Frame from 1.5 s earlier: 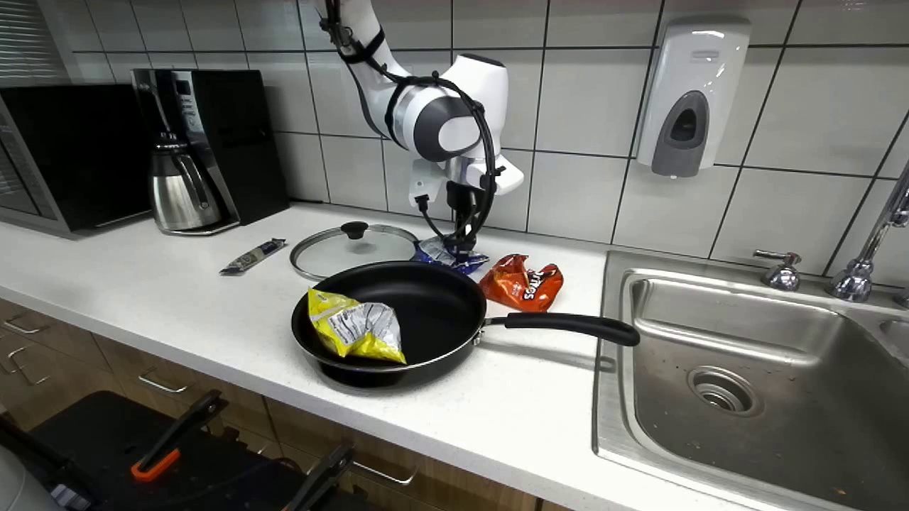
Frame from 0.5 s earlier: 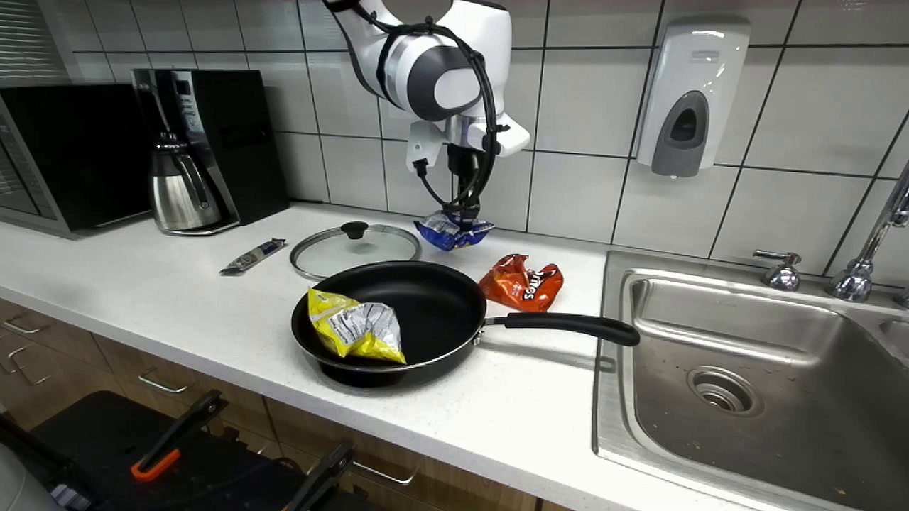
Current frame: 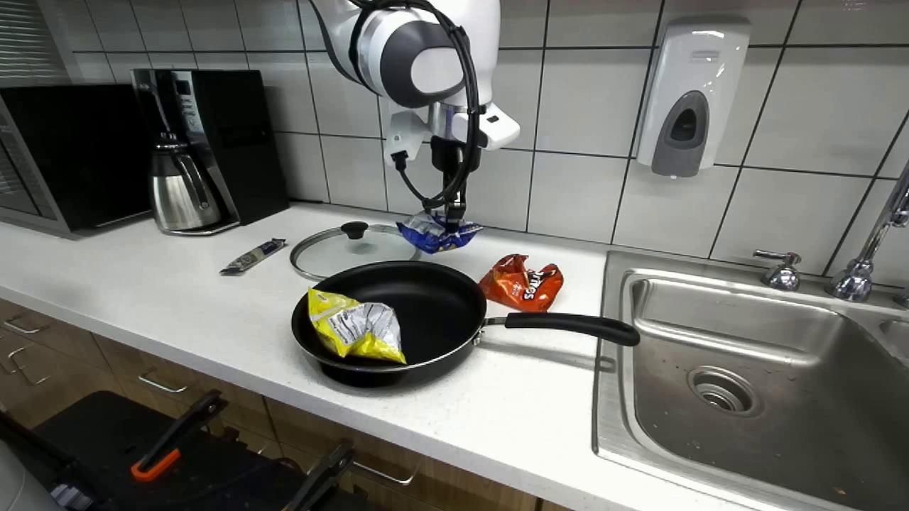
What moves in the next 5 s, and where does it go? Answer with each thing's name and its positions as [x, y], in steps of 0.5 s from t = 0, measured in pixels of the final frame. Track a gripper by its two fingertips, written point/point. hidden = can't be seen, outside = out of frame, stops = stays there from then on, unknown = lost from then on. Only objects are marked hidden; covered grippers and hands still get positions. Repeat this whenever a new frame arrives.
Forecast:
blue chip bag: [439, 234] [422, 253] [406, 271] [405, 290] [406, 297] stops
gripper: [451, 232]/[451, 232] [437, 247]/[437, 247] [420, 269]/[420, 268] [419, 289]/[419, 288] [420, 296]/[420, 296] [425, 291]/[425, 291] [427, 290]/[423, 276] [436, 280]/[429, 252] [462, 271]/[455, 241] [496, 269]/[490, 238] [517, 278]/[512, 246]

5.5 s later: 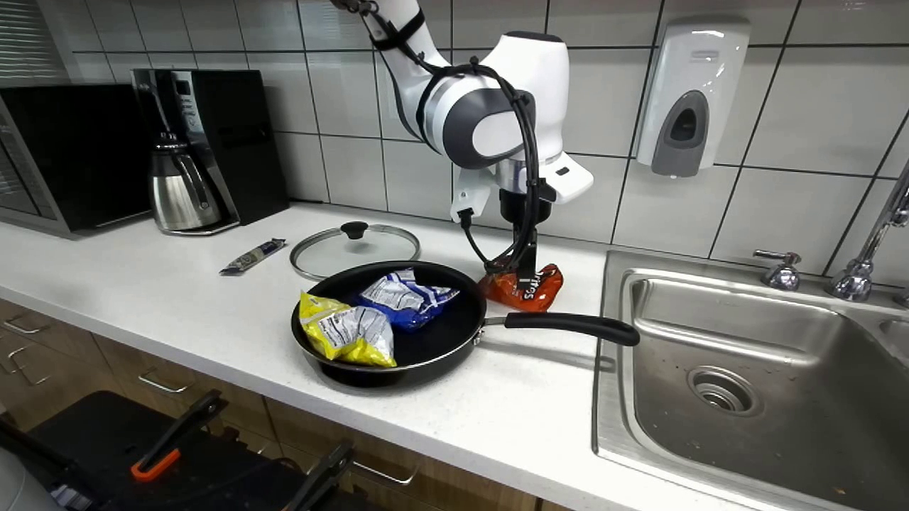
red Doritos bag: [521, 285] [521, 285] [523, 285] [522, 285] [522, 285] [521, 284] [521, 271] [516, 245] [499, 233] [473, 238] [446, 255]
gripper: [525, 289]/[520, 257] [529, 296]/[526, 263] [531, 297]/[529, 263] [532, 298]/[530, 265] [531, 294]/[530, 279] [530, 288]/[530, 288] [534, 273]/[534, 273] [532, 242]/[532, 242] [512, 230]/[512, 230] [488, 235]/[487, 234] [461, 252]/[461, 252]

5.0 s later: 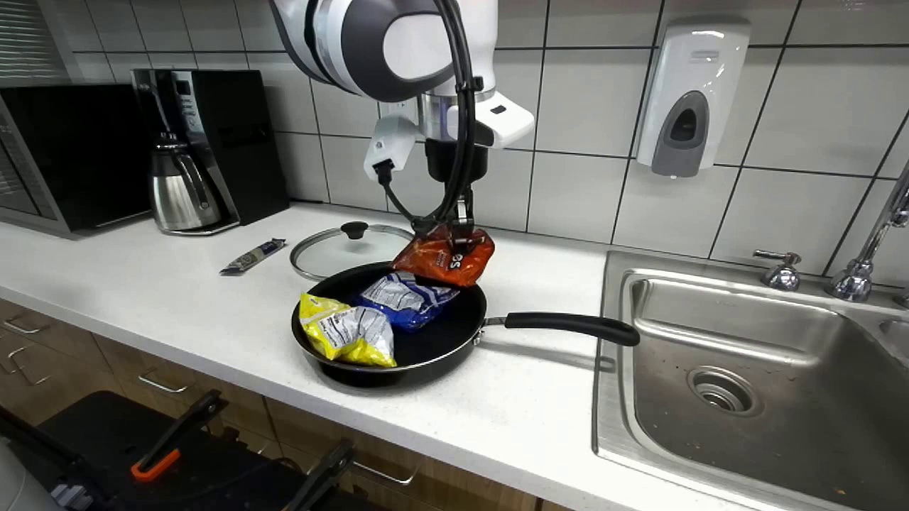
red Doritos bag: [446, 255] [430, 279] [424, 303] [431, 322] [430, 321] [428, 317] stops
gripper: [461, 252]/[461, 252] [444, 276]/[444, 275] [441, 309]/[441, 309] [444, 330]/[444, 330] [446, 329]/[446, 329] [447, 332]/[449, 313] [458, 312]/[458, 276] [452, 282]/[449, 249] [435, 242]/[427, 216] [413, 229]/[402, 207] [390, 227]/[375, 210]

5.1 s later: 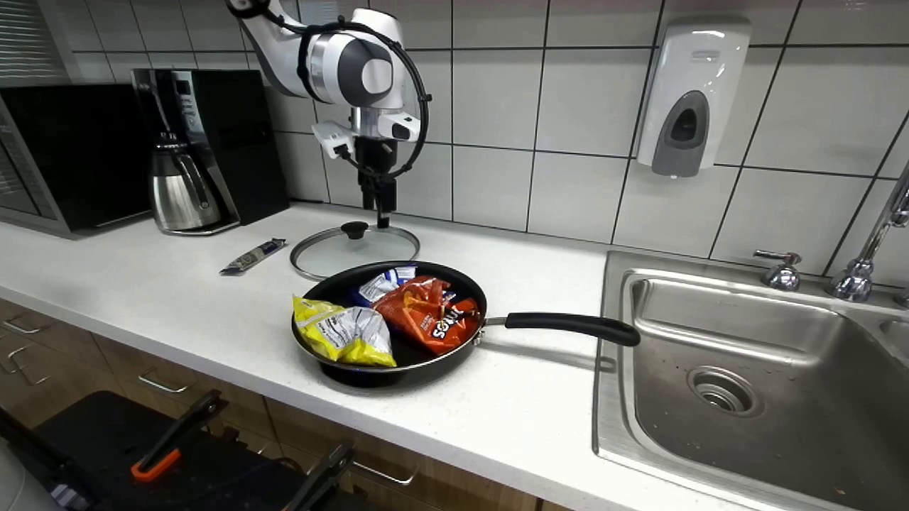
glass lid with black knob: [355, 253] [355, 253] [355, 253] [355, 253] [355, 253] [355, 253] [355, 253] [354, 252] [354, 251] [356, 243] [360, 233]
gripper: [385, 228]/[369, 211] [371, 232]/[350, 217] [369, 236]/[345, 222] [369, 236]/[343, 225] [370, 237]/[344, 227] [373, 237]/[347, 227] [369, 235]/[343, 225] [364, 235]/[346, 229] [364, 235]/[346, 229] [366, 226]/[348, 220] [369, 217]/[351, 211]

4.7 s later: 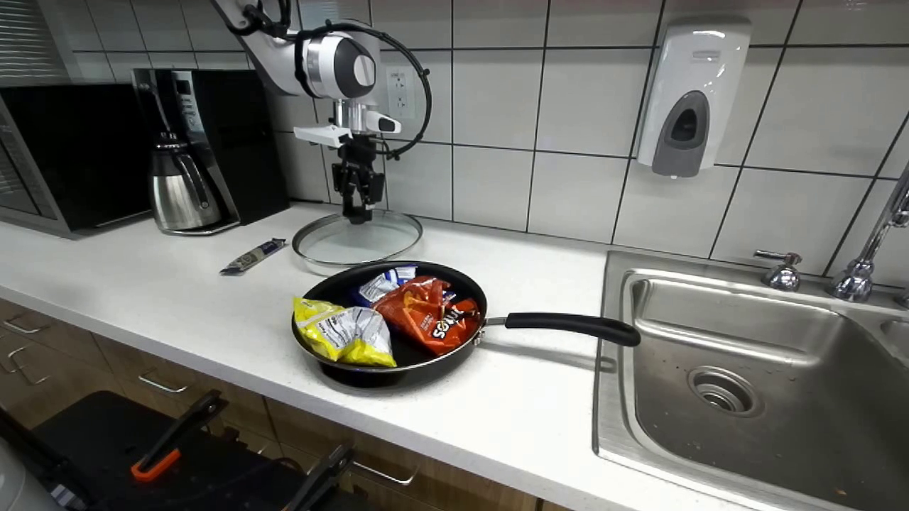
glass lid with black knob: [358, 237] [362, 229] [368, 226] [376, 226] [386, 231] [385, 233] [385, 239] [386, 256] [385, 272] [382, 285] [381, 297]
gripper: [367, 221]/[349, 215] [371, 213]/[352, 208] [375, 205]/[356, 199] [383, 207]/[365, 200] [396, 211]/[378, 202] [395, 214]/[376, 204] [394, 213]/[376, 202] [395, 233]/[378, 220] [395, 247]/[379, 232] [391, 257]/[375, 242] [394, 267]/[377, 253]

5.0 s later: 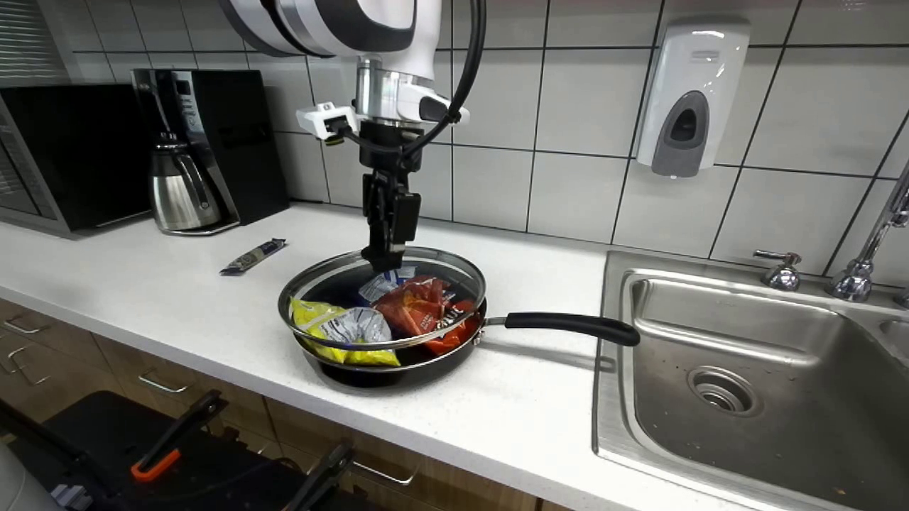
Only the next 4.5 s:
gripper: [394, 267]/[377, 253] [394, 279]/[377, 265] [397, 286]/[381, 271] [400, 284]/[384, 268] [398, 285]/[383, 268] [398, 285]/[383, 269] [402, 284]/[381, 261] [403, 267]/[379, 244] [406, 240]/[378, 219] [408, 227]/[377, 208]

